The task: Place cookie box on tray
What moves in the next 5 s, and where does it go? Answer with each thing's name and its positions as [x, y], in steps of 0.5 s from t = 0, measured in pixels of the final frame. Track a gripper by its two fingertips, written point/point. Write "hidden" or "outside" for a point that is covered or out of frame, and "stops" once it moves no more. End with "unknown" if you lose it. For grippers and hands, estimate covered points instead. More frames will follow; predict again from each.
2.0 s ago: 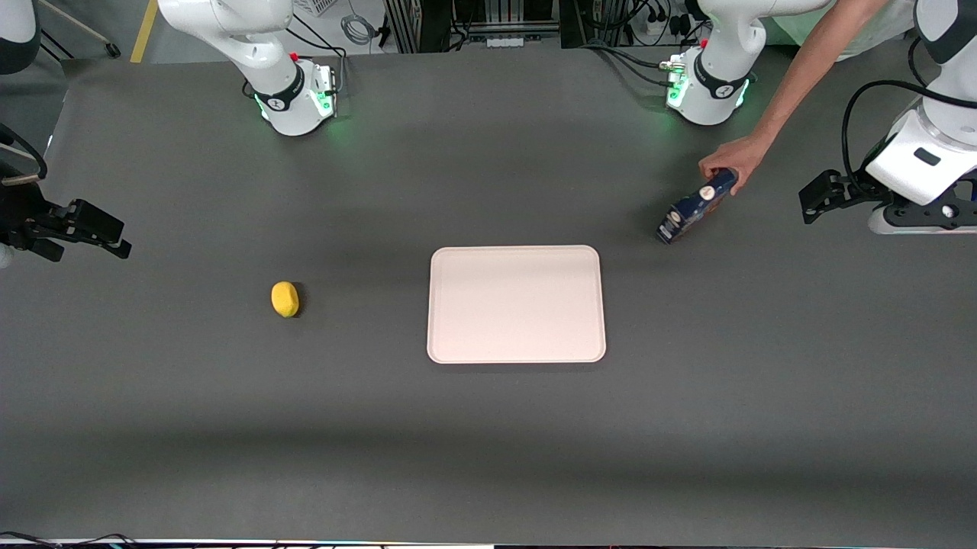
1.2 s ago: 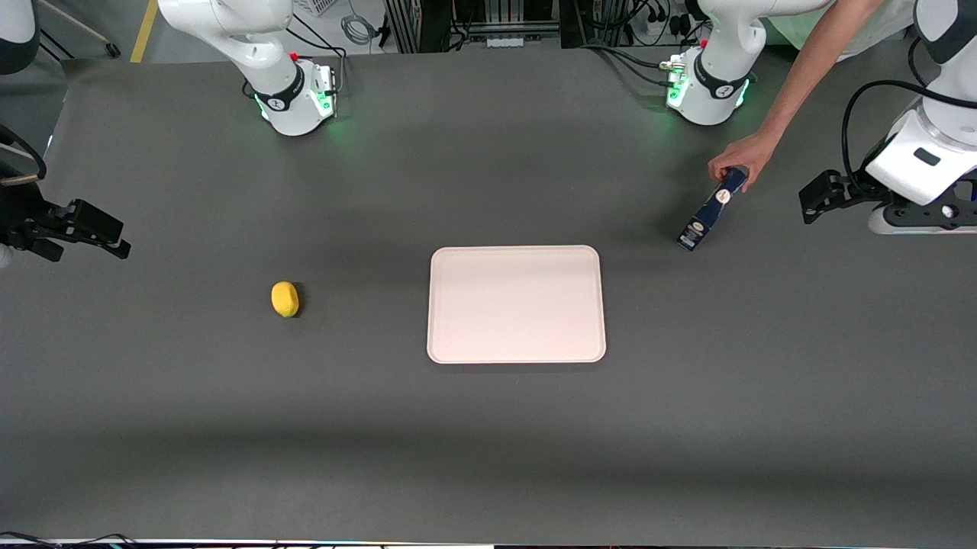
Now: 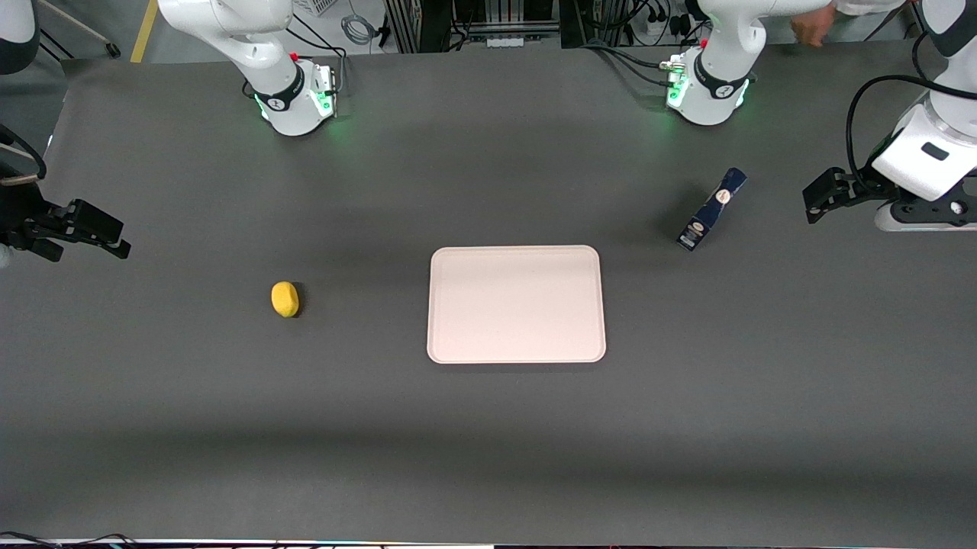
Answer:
right gripper: [804, 194]/[811, 221] [802, 193]/[808, 221] [797, 191]/[803, 220] [796, 190]/[802, 219] [795, 186]/[801, 215] [794, 179]/[797, 209] [780, 171]/[785, 195] [761, 166]/[767, 189] [738, 160]/[754, 180] [722, 166]/[742, 181] [710, 184]/[730, 197]

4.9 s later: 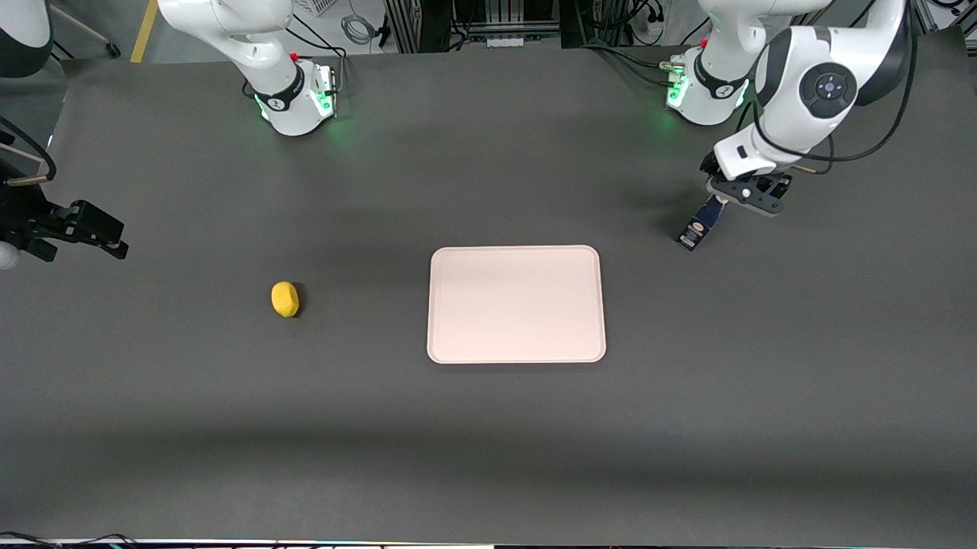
dark blue cookie box: [711, 209] [711, 209] [711, 209] [711, 209] [712, 210] [713, 212] [715, 219] [721, 232] [767, 219] [783, 200] [697, 194]
right gripper: [711, 181]/[731, 195] [704, 194]/[725, 206] [698, 200]/[721, 213] [699, 202]/[722, 215] [702, 203]/[724, 216] [707, 203]/[728, 215] [708, 206]/[729, 216] [714, 216]/[737, 226] [762, 192]/[791, 206] [779, 167]/[814, 180] [683, 165]/[719, 173]

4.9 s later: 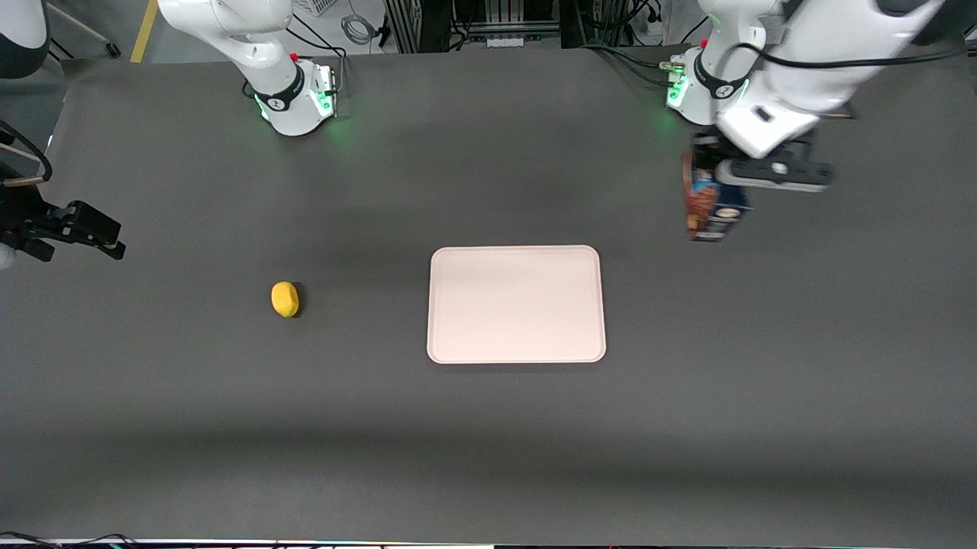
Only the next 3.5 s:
dark blue cookie box: [714, 192] [617, 204] [584, 239] [571, 265] [568, 283] [571, 296] [575, 303] [577, 305]
right gripper: [701, 162]/[737, 171] [602, 179]/[636, 185] [570, 226]/[599, 229] [558, 258]/[584, 258] [556, 276]/[581, 276] [559, 289]/[584, 289] [562, 297]/[588, 297] [565, 300]/[591, 300]

